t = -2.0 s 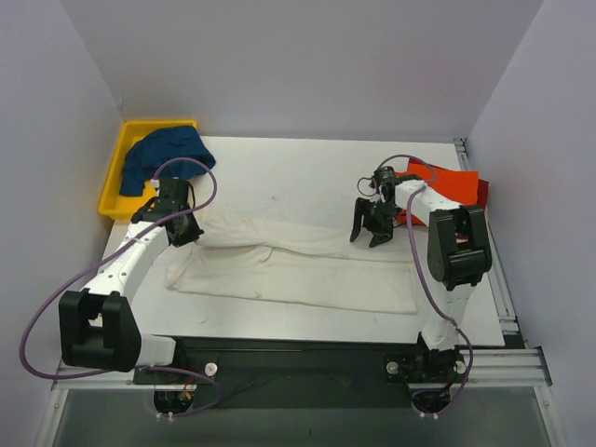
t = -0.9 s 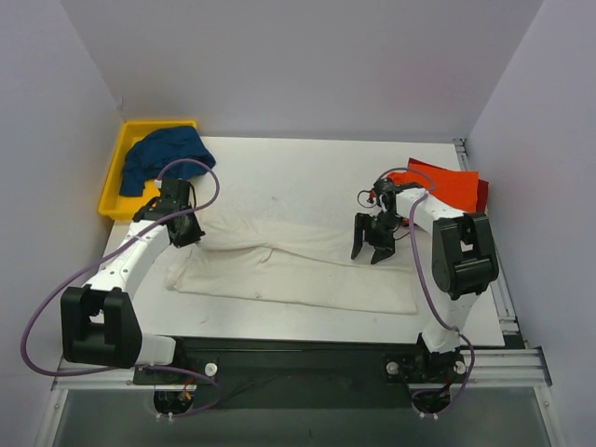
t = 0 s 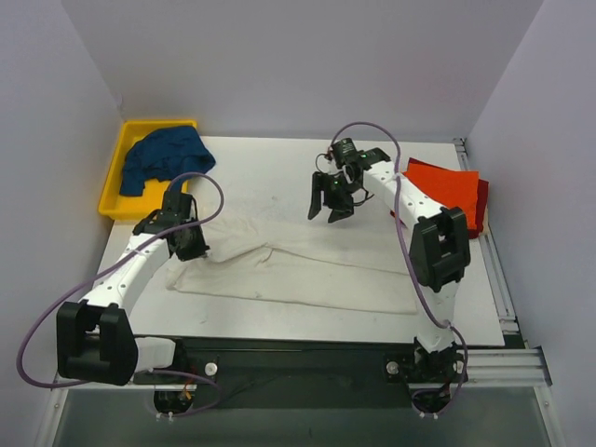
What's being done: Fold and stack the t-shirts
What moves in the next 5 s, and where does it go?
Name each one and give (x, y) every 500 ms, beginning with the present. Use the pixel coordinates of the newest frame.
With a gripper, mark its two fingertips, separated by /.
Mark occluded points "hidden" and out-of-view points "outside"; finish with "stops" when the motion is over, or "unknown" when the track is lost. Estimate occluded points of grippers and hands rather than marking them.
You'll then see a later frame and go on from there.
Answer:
robot's left gripper: (205, 254)/(205, 254) (209, 275)/(209, 275) (217, 284)/(217, 284) (214, 285)/(214, 285) (215, 285)/(215, 285) (216, 287)/(216, 287) (209, 291)/(224, 284) (201, 275)/(214, 266) (188, 251)/(200, 240) (188, 235)/(199, 226) (191, 228)/(198, 222)
robot's right gripper: (309, 218)/(328, 221) (253, 225)/(270, 228) (238, 228)/(253, 230) (227, 240)/(240, 241) (229, 245)/(235, 245) (237, 251)/(239, 251) (245, 252)/(247, 252) (264, 274)/(266, 274) (268, 276)/(277, 273) (321, 244)/(334, 243) (365, 248)/(378, 251)

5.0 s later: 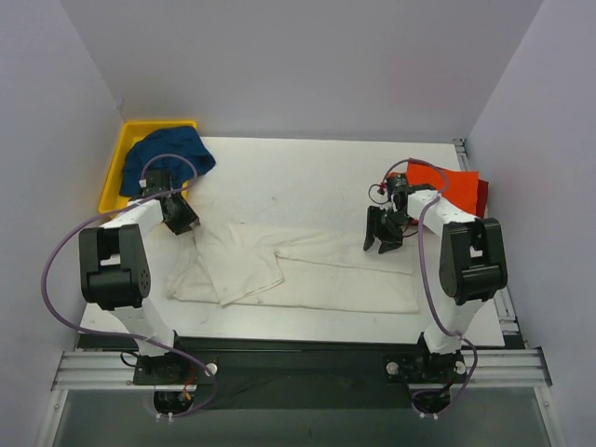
white t-shirt: (292, 267) (293, 266) (296, 266) (298, 266) (298, 266) (299, 266) (306, 262) (312, 258) (312, 258) (311, 257) (307, 252)
robot's left gripper: (191, 228)/(198, 222) (198, 226)/(198, 226) (198, 226)/(198, 226) (209, 211)/(222, 205) (217, 225)/(232, 218) (232, 254)/(247, 247) (245, 221)/(260, 218) (254, 198)/(269, 197) (254, 220)/(269, 217) (258, 223)/(271, 219) (272, 201)/(285, 198)
robot's right gripper: (365, 249)/(379, 251) (372, 251)/(386, 256) (378, 253)/(392, 258) (384, 248)/(398, 252) (368, 240)/(382, 242) (365, 253)/(379, 256) (365, 268)/(379, 271) (347, 278)/(362, 281) (345, 280)/(361, 282) (336, 294)/(352, 296) (304, 300)/(320, 302)

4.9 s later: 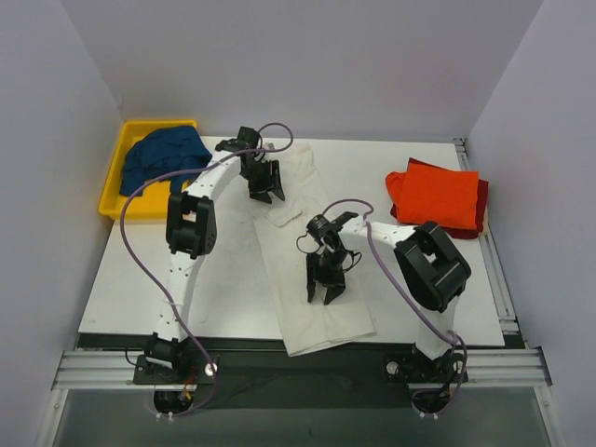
white t-shirt: (308, 253) (299, 243) (296, 240) (296, 239) (296, 239) (296, 239) (296, 239) (296, 239) (295, 242) (294, 236) (295, 221)
robot's left gripper: (271, 203)/(284, 200) (280, 191)/(292, 188) (279, 171)/(294, 168) (252, 257)/(270, 256) (239, 314)/(258, 312) (241, 327)/(259, 322) (251, 328)/(262, 325) (256, 329)/(256, 329) (253, 332)/(253, 332) (257, 310)/(257, 310) (259, 269)/(259, 269)
robot's right gripper: (309, 301)/(325, 303) (287, 294)/(303, 296) (308, 296)/(324, 298) (329, 325)/(346, 325) (340, 338)/(351, 337) (337, 336)/(348, 335) (334, 333)/(344, 332) (336, 333)/(339, 333) (334, 335)/(337, 335) (328, 315)/(331, 315) (327, 267)/(330, 267)

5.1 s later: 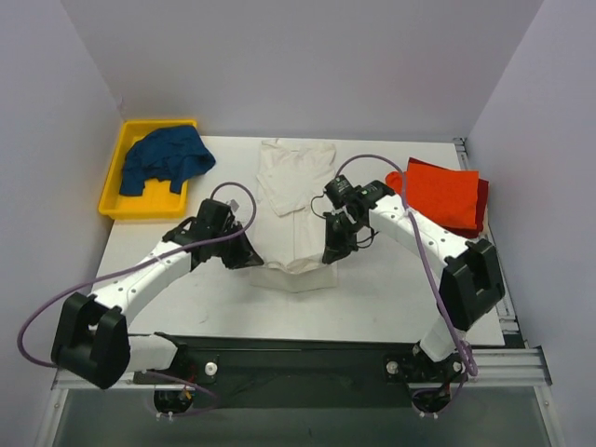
white t-shirt: (295, 219) (295, 210) (295, 202) (296, 202) (296, 201) (296, 201) (296, 201) (296, 202) (296, 203) (296, 205) (295, 212)
robot's left gripper: (262, 263)/(262, 263) (266, 223)/(266, 223) (265, 211)/(265, 211) (244, 213)/(265, 201) (237, 235)/(261, 228) (235, 251)/(261, 246) (236, 258)/(262, 253) (245, 259)/(261, 256) (258, 259)/(258, 259) (256, 262)/(256, 262) (255, 269)/(255, 269)
robot's right gripper: (325, 261)/(328, 262) (329, 225)/(332, 226) (331, 209)/(334, 210) (326, 208)/(344, 214) (329, 247)/(348, 251) (335, 252)/(347, 255) (336, 258)/(344, 260) (334, 261)/(339, 262) (335, 262)/(337, 262) (339, 262)/(341, 263) (342, 267)/(345, 267)

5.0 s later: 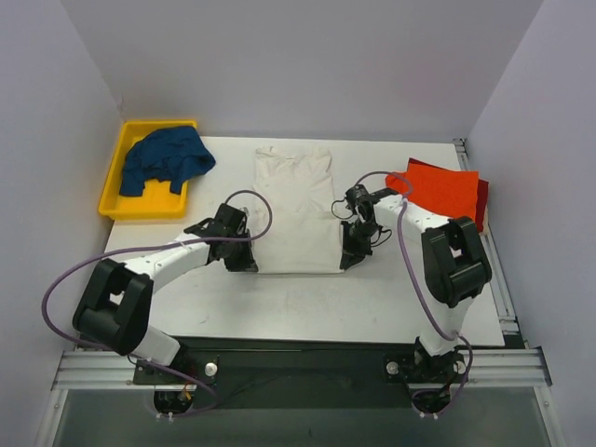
white t-shirt: (295, 212) (293, 235) (293, 254) (298, 253) (299, 247) (298, 241) (296, 237) stops
robot's left gripper: (255, 269)/(255, 269) (250, 291)/(250, 291) (244, 297)/(244, 297) (253, 274)/(253, 274) (254, 246)/(254, 246) (252, 226)/(252, 226) (242, 214)/(256, 204) (234, 214)/(254, 200) (233, 235)/(254, 223) (245, 237)/(256, 231) (253, 238)/(255, 237)
robot's right gripper: (342, 267)/(345, 267) (345, 284)/(348, 285) (351, 284)/(354, 285) (352, 246)/(355, 246) (343, 214)/(346, 215) (338, 197)/(341, 197) (325, 187)/(338, 191) (323, 195)/(349, 204) (324, 218)/(349, 227) (323, 222)/(346, 232) (308, 224)/(330, 234)

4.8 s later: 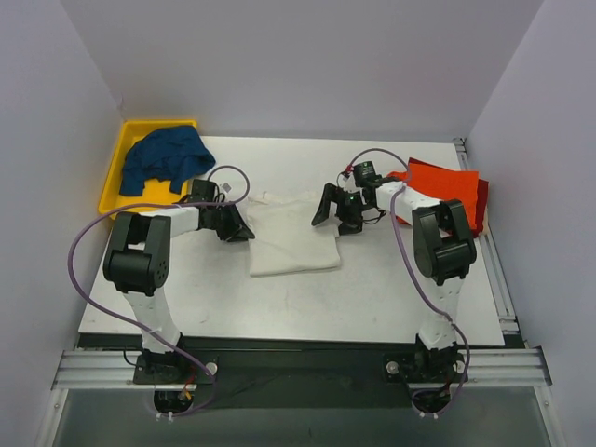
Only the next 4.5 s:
white t-shirt: (293, 235) (293, 235) (298, 236) (331, 228) (365, 218) (397, 203) (418, 189) (428, 185) (433, 189) (432, 197)
robot's left gripper: (252, 238)/(254, 237) (256, 238)/(257, 237) (253, 236)/(265, 228) (243, 227)/(259, 220) (240, 234)/(256, 227) (235, 239)/(252, 231) (234, 243)/(250, 234) (236, 243)/(252, 234) (236, 243)/(253, 234) (233, 240)/(251, 230)
robot's right gripper: (312, 224)/(335, 234) (301, 228)/(315, 233) (312, 233)/(315, 235) (342, 222)/(347, 223) (376, 195)/(381, 195) (410, 182)/(416, 183) (429, 169)/(434, 170) (442, 167)/(447, 168) (459, 168)/(464, 170) (464, 173)/(499, 186)

